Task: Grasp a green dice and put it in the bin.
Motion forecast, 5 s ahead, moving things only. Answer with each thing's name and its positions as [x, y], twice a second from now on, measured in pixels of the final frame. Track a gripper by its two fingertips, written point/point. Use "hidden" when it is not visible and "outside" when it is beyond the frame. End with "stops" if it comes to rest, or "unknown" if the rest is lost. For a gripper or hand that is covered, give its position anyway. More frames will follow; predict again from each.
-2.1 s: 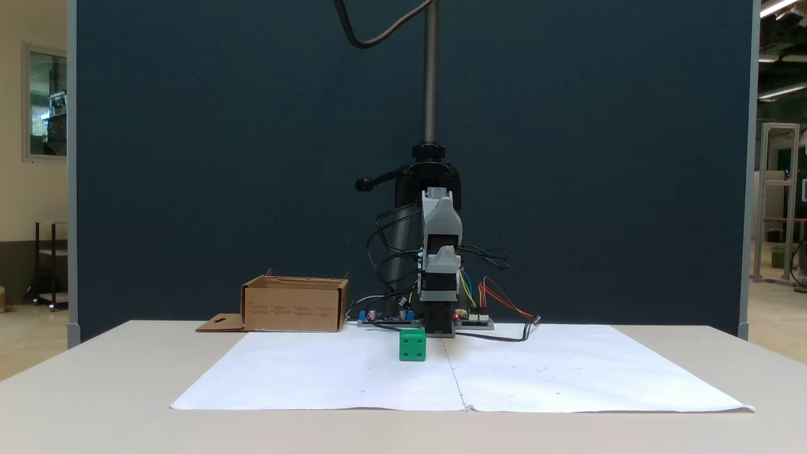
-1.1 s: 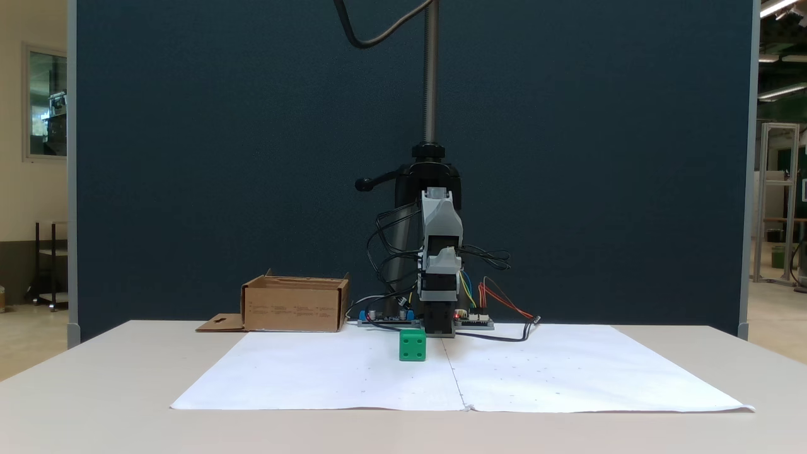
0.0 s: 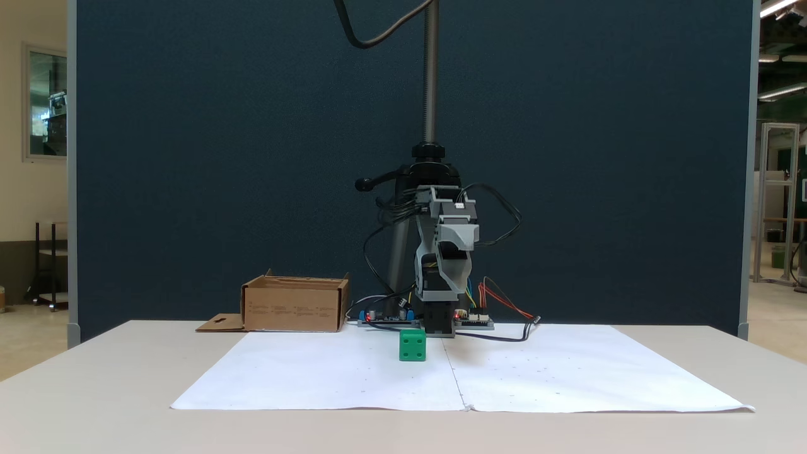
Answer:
robot gripper: [467, 250]/[460, 293] [459, 281]/[451, 291] [445, 285]/[441, 290] [434, 295]/[434, 296] [425, 295]/[429, 295] [414, 293]/[422, 297] [408, 305]/[415, 308] [414, 317]/[419, 319] [416, 326]/[421, 328] [413, 334]/[418, 335] [410, 342]/[415, 343]

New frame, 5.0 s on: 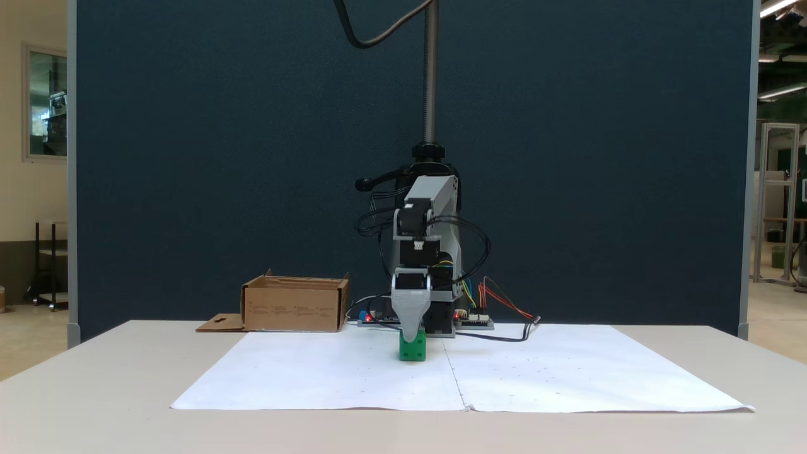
green dice: [412, 346] [412, 346] [412, 346] [412, 346] [405, 294] [387, 267] [338, 262] [313, 258] [307, 256] hidden hidden
robot gripper: [410, 342]/[415, 343] [407, 357]/[414, 353] [407, 362]/[415, 356] [410, 362]/[415, 356] [401, 304]/[411, 304] [377, 281]/[394, 280] [317, 272]/[348, 273] [294, 267]/[325, 271] [290, 263]/[320, 268] [280, 260]/[315, 270] [316, 244]/[346, 263]

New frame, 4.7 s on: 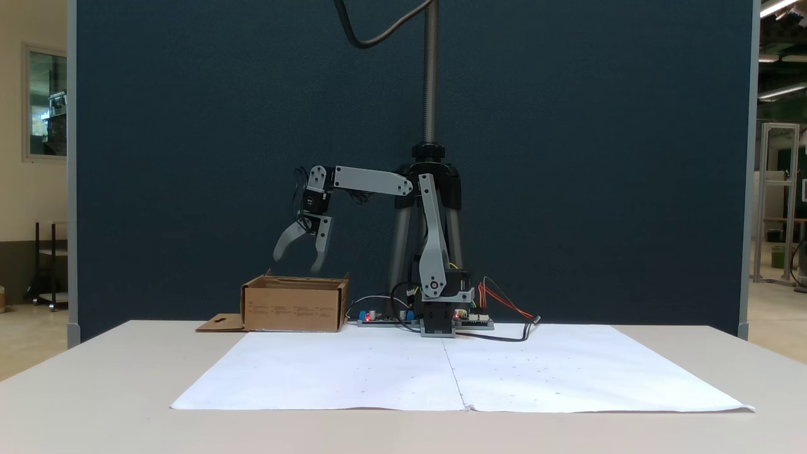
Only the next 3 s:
robot gripper: [275, 260]/[314, 271] [344, 233]/[368, 257] [410, 221]/[419, 256] [446, 261]/[445, 300] [451, 285]/[450, 323] [449, 266]/[447, 290] [446, 247]/[445, 258]

